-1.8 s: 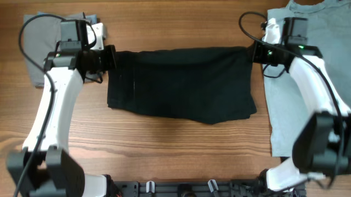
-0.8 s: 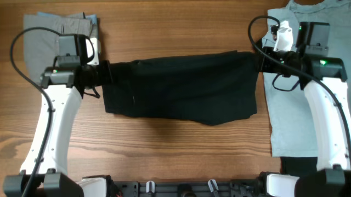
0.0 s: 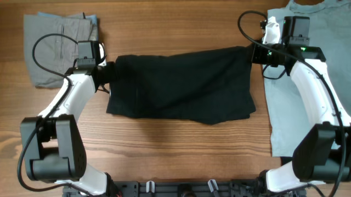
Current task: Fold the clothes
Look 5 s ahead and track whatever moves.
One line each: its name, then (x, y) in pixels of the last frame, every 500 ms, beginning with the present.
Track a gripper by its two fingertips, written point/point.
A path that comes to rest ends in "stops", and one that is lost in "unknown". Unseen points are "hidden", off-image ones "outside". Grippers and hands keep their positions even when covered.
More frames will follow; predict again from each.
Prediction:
robot's left gripper: (108, 73)/(110, 72) (104, 67)/(113, 65) (111, 58)/(124, 55) (122, 59)/(126, 58) (119, 62)/(119, 62) (113, 73)/(113, 73) (107, 75)/(108, 74) (103, 78)/(114, 73) (100, 77)/(115, 71) (100, 83)/(115, 76) (104, 100)/(119, 93)
robot's right gripper: (244, 51)/(244, 51) (241, 50)/(241, 50) (240, 50)/(241, 50) (240, 52)/(241, 52) (240, 52)/(240, 52) (240, 55)/(240, 55) (234, 53)/(235, 53) (228, 38)/(249, 44) (245, 86)/(264, 94) (237, 96)/(249, 100) (254, 114)/(262, 117)

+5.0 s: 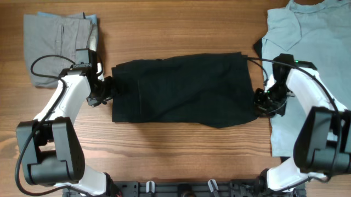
black shorts: (185, 90) (186, 90) (186, 90) (185, 94) (166, 93) (163, 93) (180, 96) (188, 98) stops
robot's left gripper: (104, 100)/(119, 93) (115, 94)/(127, 89) (118, 90)/(132, 86) (131, 92)/(131, 92) (103, 74)/(103, 74) (152, 64)/(152, 64) (195, 80)/(195, 80) (205, 83)/(205, 83) (205, 84)/(205, 84) (205, 84)/(205, 84) (202, 81)/(203, 81)
robot's right gripper: (254, 114)/(262, 117) (242, 99)/(251, 103) (224, 92)/(238, 97) (224, 101)/(237, 106) (225, 99)/(237, 104) (225, 96)/(238, 102) (225, 96)/(238, 102) (233, 99)/(234, 99) (227, 104)/(228, 104) (221, 102)/(221, 102) (225, 98)/(225, 98)

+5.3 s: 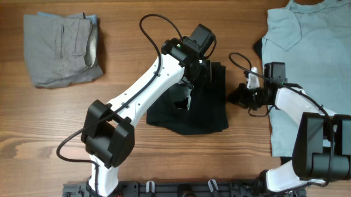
black shorts: (190, 98) (190, 98) (191, 98) (192, 98) (192, 98) (193, 98) (193, 97) (194, 97) (193, 96) (187, 93) (184, 91)
robot's left gripper: (202, 81)/(202, 81) (202, 81)/(202, 81) (203, 80)/(203, 80) (212, 80)/(212, 80) (203, 83)/(231, 84) (183, 65)/(185, 64) (176, 73)/(177, 73) (169, 103)/(173, 103) (161, 117)/(161, 117) (142, 60)/(145, 58) (136, 77)/(154, 70)
robot's right gripper: (226, 97)/(226, 98) (222, 105)/(222, 105) (223, 106)/(223, 106) (223, 106)/(223, 107) (220, 106)/(225, 108) (229, 80)/(244, 82) (220, 90)/(221, 90) (220, 104)/(221, 104) (221, 81)/(228, 82) (206, 81)/(212, 83) (205, 93)/(209, 96)

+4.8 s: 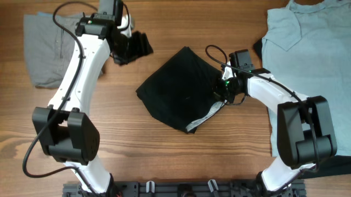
black shorts: (184, 91) (185, 91) (185, 91) (187, 90) (190, 90) (193, 88) (167, 67) (84, 34) (54, 39) (54, 52) (54, 52)
robot's left gripper: (136, 58)/(152, 52) (147, 101)/(165, 94) (141, 98)/(162, 91) (145, 114)/(164, 100) (163, 113)/(178, 98) (179, 97)/(181, 94) (159, 70)/(159, 69) (71, 13)/(71, 12) (60, 68)/(61, 46) (48, 95)/(51, 71) (66, 70)/(97, 72)
robot's right gripper: (206, 93)/(207, 94) (209, 92)/(217, 96) (218, 80)/(218, 80) (210, 101)/(210, 101) (209, 100)/(210, 101) (209, 100)/(209, 100) (223, 84)/(223, 84) (224, 84)/(224, 84) (224, 84)/(224, 84) (223, 84)/(224, 85) (232, 90)/(254, 82)

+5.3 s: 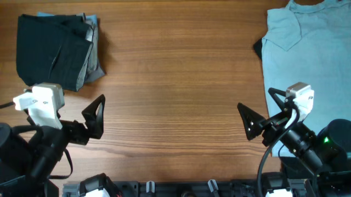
robot's left gripper: (64, 90)/(102, 95) (61, 91)/(99, 95) (61, 92)/(99, 95) (60, 92)/(98, 95) (60, 92)/(98, 95) (60, 92)/(98, 95) (61, 92)/(99, 95) (76, 91)/(112, 101) (73, 91)/(112, 102) (100, 95)/(132, 110) (112, 102)/(139, 115)
robot's right gripper: (239, 104)/(269, 90) (243, 100)/(266, 99) (252, 89)/(275, 91) (240, 113)/(268, 102) (231, 109)/(255, 100) stops

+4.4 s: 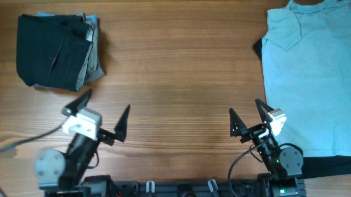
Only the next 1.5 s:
robot's left gripper: (94, 90)/(128, 104) (110, 100)/(138, 113) (112, 102)/(139, 114) (112, 102)/(139, 114)

